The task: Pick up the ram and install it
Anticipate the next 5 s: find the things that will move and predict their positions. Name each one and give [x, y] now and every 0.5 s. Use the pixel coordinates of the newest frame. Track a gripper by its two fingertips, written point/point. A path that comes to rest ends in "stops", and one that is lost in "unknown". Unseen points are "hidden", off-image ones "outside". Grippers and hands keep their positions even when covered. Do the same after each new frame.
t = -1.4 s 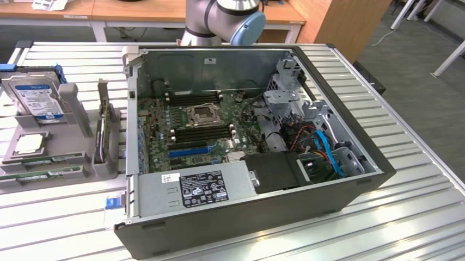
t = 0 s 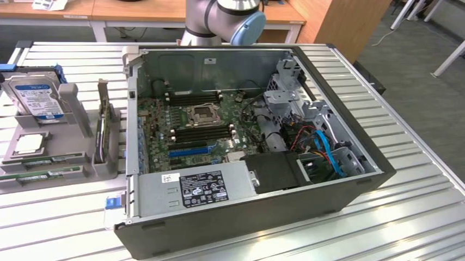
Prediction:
black robot gripper: outside outside outside outside outside outside outside [8, 108]/[0, 99] [10, 112]/[1, 103] [13, 116]/[1, 107] [15, 120]/[2, 112]

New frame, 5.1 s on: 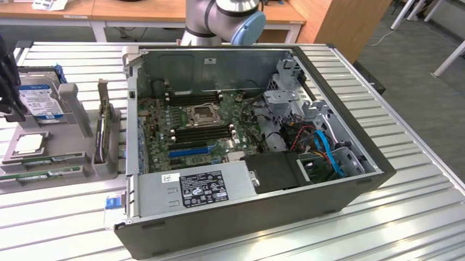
black robot gripper: [16, 120]/[2, 112] [18, 123]/[4, 115] [21, 126]/[6, 118] [23, 129]/[9, 122] [24, 131]/[11, 125] [26, 133]/[12, 127] [27, 135]/[13, 129] [28, 137]/[15, 131] [30, 139]/[16, 134] stops

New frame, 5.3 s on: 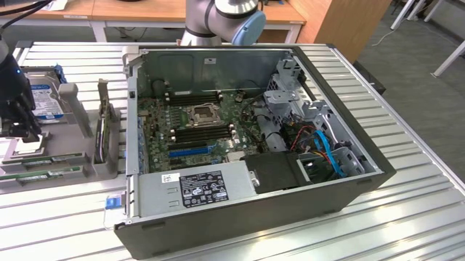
black robot gripper: [31, 141]/[17, 136] [30, 145]/[16, 140] [29, 148]/[15, 144] [28, 151]/[14, 148] [27, 154]/[13, 151] [25, 156]/[12, 154] [25, 157]/[11, 155] [25, 159]/[11, 157] [26, 160]/[11, 158] [27, 162]/[13, 161] [28, 163]/[14, 163]

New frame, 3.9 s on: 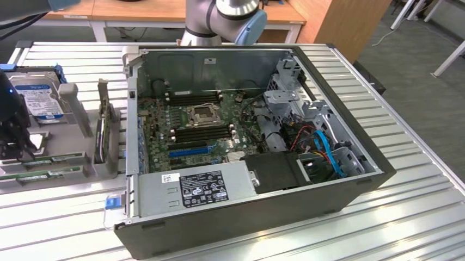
black robot gripper: [25, 159]/[11, 158] [27, 161]/[12, 160] [28, 163]/[14, 162] [29, 165]/[15, 164] [31, 166]/[17, 166] [31, 167]/[17, 167] [31, 168]/[18, 168] [33, 170]/[19, 170] [33, 171]/[20, 172] stops

